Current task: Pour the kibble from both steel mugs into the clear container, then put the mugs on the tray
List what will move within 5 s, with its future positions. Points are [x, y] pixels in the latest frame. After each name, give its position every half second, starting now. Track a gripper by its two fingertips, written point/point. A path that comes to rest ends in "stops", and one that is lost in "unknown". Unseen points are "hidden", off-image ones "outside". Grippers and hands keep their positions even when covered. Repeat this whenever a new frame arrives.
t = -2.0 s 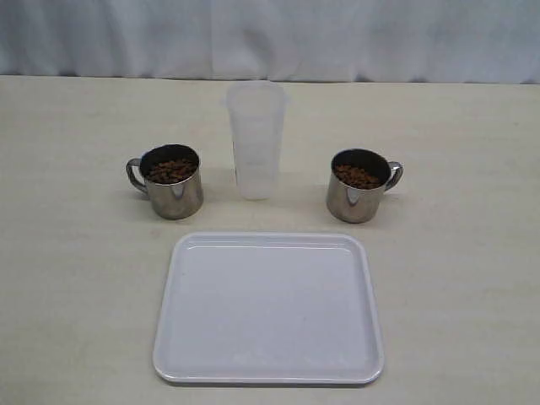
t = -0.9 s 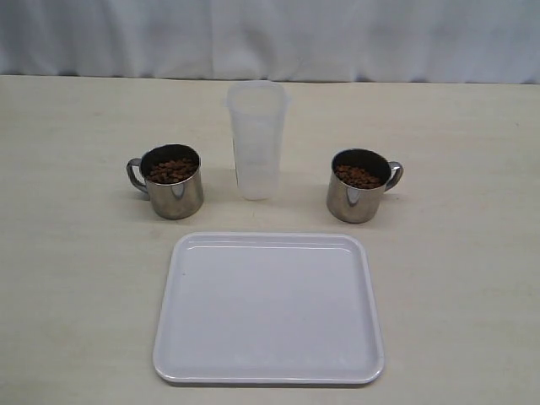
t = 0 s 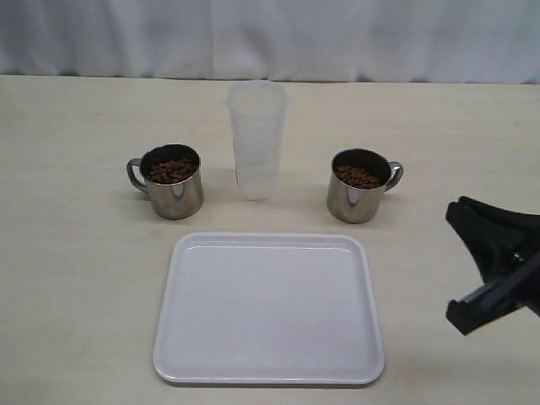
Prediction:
steel mug: [360, 186] [360, 186] [359, 185] [357, 181] [360, 178] [359, 177] [360, 172] [368, 150] [333, 175] [330, 131] [327, 87]
robot's right gripper: [449, 209]/[453, 206] [350, 211]/[391, 186] [340, 206]/[380, 187] [327, 195]/[363, 176] [331, 195]/[363, 176] [329, 191]/[360, 171] [335, 181]/[364, 161] [349, 157]/[388, 133] [313, 215]/[346, 182] [331, 219]/[365, 186] [327, 153]/[365, 119]

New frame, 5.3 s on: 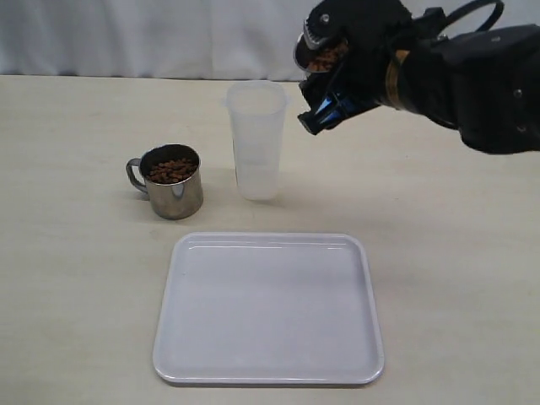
steel mug: [326, 61] [304, 58] [294, 56] [290, 53] [287, 52] [285, 51] [282, 51] [280, 52] [280, 48] [277, 46] [273, 45]
robot's right gripper: [308, 81]/[350, 44] [292, 74]/[321, 29] [290, 66]/[312, 17] [293, 67]/[307, 14] [288, 72]/[298, 20] [286, 73]/[291, 20] [283, 70]/[282, 18] [285, 72]/[280, 20] [287, 66]/[283, 14] [282, 64]/[277, 11] [284, 61]/[275, 9]

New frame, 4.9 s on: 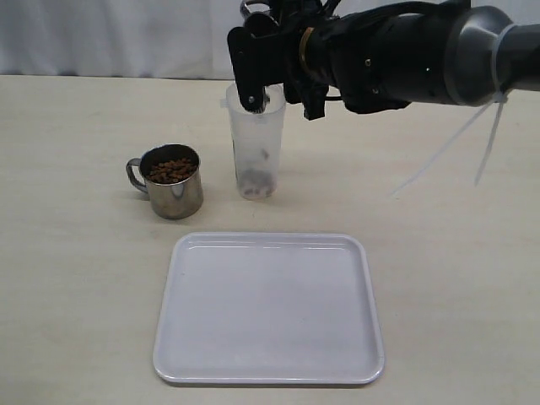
steel mug: [273, 46] [272, 44] [271, 42] [270, 40] [270, 40] [270, 40] [267, 40] [263, 41] [260, 42] [258, 43] [255, 43]
robot's right gripper: [283, 61]/[274, 9] [284, 60]/[274, 9] [284, 53]/[272, 0] [286, 52]/[269, 1] [286, 50]/[267, 1] [288, 50]/[266, 2] [280, 51]/[257, 4] [283, 50]/[259, 3] [279, 49]/[252, 4] [280, 48]/[246, 8] [281, 47]/[244, 11]

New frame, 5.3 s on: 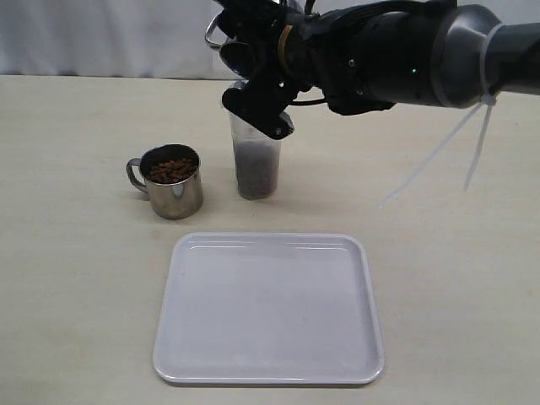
steel mug: [253, 44] [260, 37] [267, 30] [267, 34] [268, 36] [273, 36] [283, 31] [275, 32] [265, 27] [261, 35] [288, 77]
robot's right gripper: [274, 49]/[235, 17] [274, 42]/[232, 11] [276, 40]/[230, 13] [285, 51]/[237, 30] [282, 49]/[234, 23] [291, 58]/[243, 35] [301, 42]/[253, 14] [293, 42]/[242, 21] [279, 37]/[227, 18] [275, 52]/[224, 35] [301, 28]/outside

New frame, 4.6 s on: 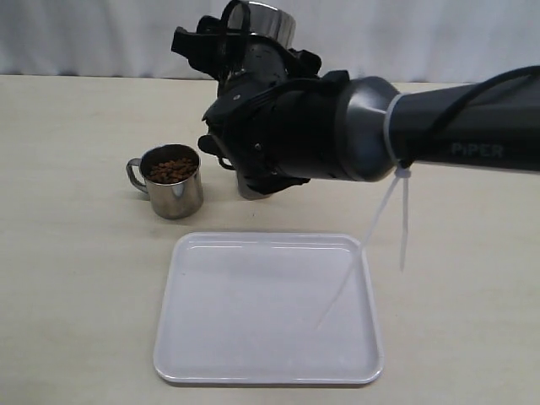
steel mug: [260, 38] [295, 86] [330, 135] [364, 183] [369, 183] [367, 185] stops
robot's right gripper: [276, 52]/[225, 34] [315, 28]/outside [357, 131]/[369, 87] [345, 202]/[356, 182] [349, 200]/[360, 176] [353, 176]/[364, 148] [376, 131]/[378, 129] [496, 181]/[500, 180] outside outside outside

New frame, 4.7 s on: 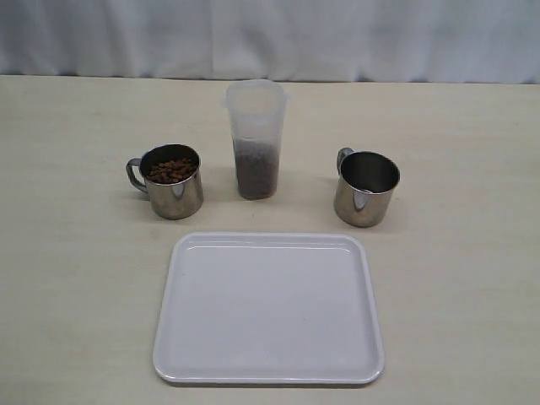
robot's left gripper: outside outside outside outside outside outside outside outside outside outside [62, 215]/[100, 233]

